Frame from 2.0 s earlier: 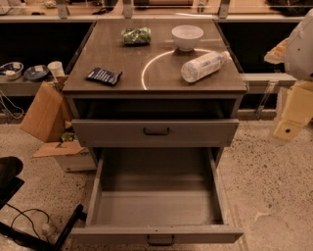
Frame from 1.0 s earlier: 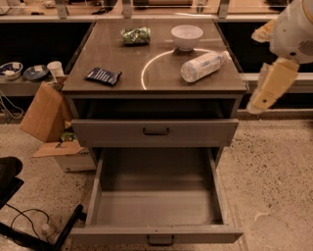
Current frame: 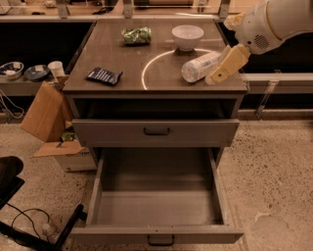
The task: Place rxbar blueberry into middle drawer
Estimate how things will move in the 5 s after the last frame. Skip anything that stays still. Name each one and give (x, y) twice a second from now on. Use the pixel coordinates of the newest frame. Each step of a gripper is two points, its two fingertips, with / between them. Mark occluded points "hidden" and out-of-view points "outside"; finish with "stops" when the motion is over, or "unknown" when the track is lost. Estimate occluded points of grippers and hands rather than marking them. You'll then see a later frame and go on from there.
white robot gripper with tan fingers: (208, 82)/(209, 78) (177, 81)/(179, 76) (147, 79)/(149, 75) (124, 79)/(127, 74) (117, 79)/(119, 74) (106, 79)/(108, 73) (101, 81)/(104, 75) (99, 85)/(103, 76) stops

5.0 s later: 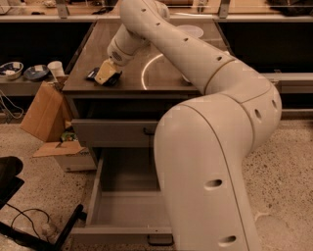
dark blue RXBAR snack bar: (104, 76) (110, 73) (128, 62) (150, 71) (175, 118) (176, 132) (176, 133) (171, 159) (166, 180) (161, 189) (159, 193)
white robot gripper with tan fingers: (98, 83)/(102, 77) (104, 79)/(108, 74) (121, 69)/(124, 65) (143, 79)/(146, 75) (170, 126)/(172, 122) (171, 140)/(173, 135) (170, 141)/(173, 135) (165, 165)/(167, 160) (161, 186)/(163, 181) (157, 195)/(158, 191) (155, 199)/(156, 194)

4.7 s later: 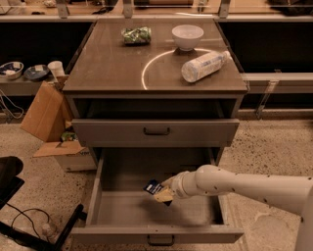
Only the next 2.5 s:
white robot gripper with tan fingers: (155, 199)/(156, 194) (154, 199)/(156, 194) (155, 198)/(158, 189) (158, 196)/(163, 185) (165, 199)/(169, 188) (169, 200)/(173, 191)

